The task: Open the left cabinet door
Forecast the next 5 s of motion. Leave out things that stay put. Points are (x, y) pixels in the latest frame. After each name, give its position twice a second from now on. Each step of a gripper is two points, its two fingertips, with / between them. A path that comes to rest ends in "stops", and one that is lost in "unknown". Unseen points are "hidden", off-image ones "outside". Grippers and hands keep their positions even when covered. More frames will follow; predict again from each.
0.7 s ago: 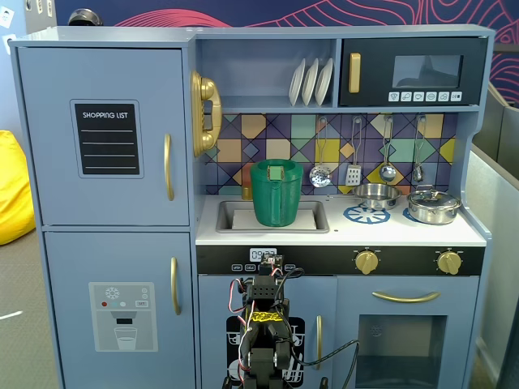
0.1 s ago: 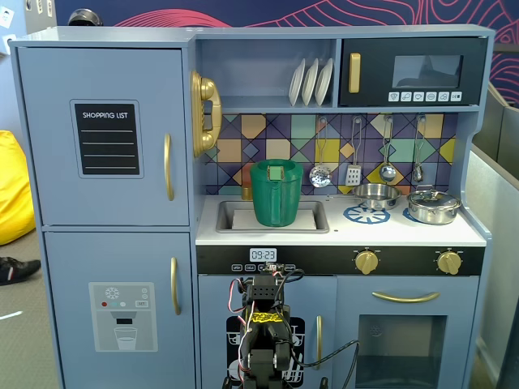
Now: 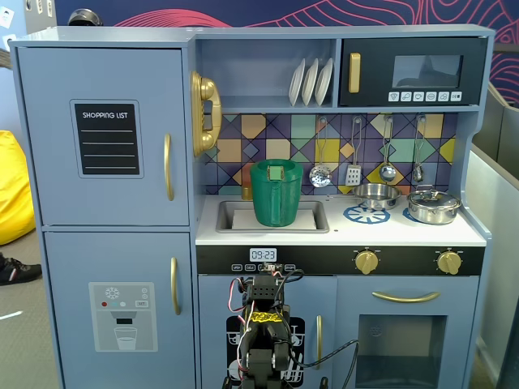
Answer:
blue cabinet door with shopping list: (107, 136) (107, 136) (107, 136) (107, 136) (107, 136) (106, 137) (104, 140) (102, 142) (100, 143) (87, 149) (79, 152)
gripper: (274, 348)/(273, 348) (263, 329)/(263, 329) (230, 231)/(228, 232) (195, 177)/(189, 179) (172, 173)/(163, 178) (165, 172)/(155, 175) (128, 183)/(121, 189) (169, 177)/(162, 182) (199, 183)/(193, 186) (159, 185)/(154, 189) (128, 192)/(124, 197)

